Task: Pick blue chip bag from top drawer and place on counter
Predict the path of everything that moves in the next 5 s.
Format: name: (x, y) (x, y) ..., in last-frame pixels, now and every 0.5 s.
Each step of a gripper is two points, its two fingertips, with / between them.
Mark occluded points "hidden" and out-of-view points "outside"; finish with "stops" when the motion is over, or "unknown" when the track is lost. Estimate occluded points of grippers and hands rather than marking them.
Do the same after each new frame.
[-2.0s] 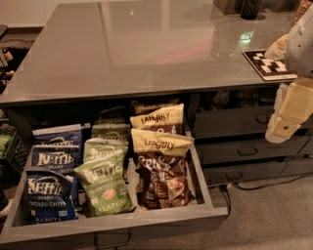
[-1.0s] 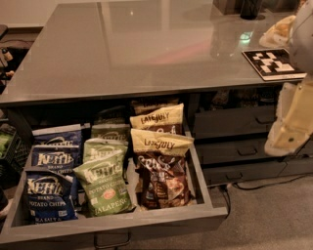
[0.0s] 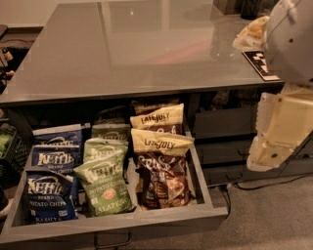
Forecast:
robot gripper: (253, 167)/(235, 44) (215, 178)/(201, 76) (192, 186)/(178, 99) (186, 186)/(172, 99) (164, 186)/(154, 100) (142, 191)/(129, 108) (136, 192)/(121, 110) (112, 208)/(103, 124) (87, 217)/(82, 131) (80, 216)/(77, 131) (75, 209)/(73, 131)

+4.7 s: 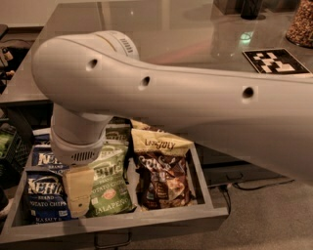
robot gripper: (78, 215)/(75, 131) (73, 207)/(72, 130) (69, 198)/(70, 130) (63, 205)/(65, 137) (62, 207)/(63, 139) (62, 206)/(63, 140) (62, 205)/(63, 140) (61, 205)/(62, 150) (59, 195)/(61, 168) (59, 191)/(60, 173) (59, 188)/(60, 177)

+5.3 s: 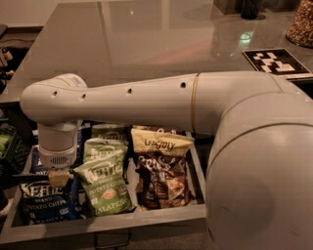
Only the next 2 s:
blue chip bag: (48, 200) (48, 200) (45, 197) (40, 193) (32, 189)
robot gripper: (59, 186)/(60, 180) (58, 186)/(59, 179) (52, 183)/(54, 176) (43, 178)/(45, 171) (31, 172)/(34, 166)

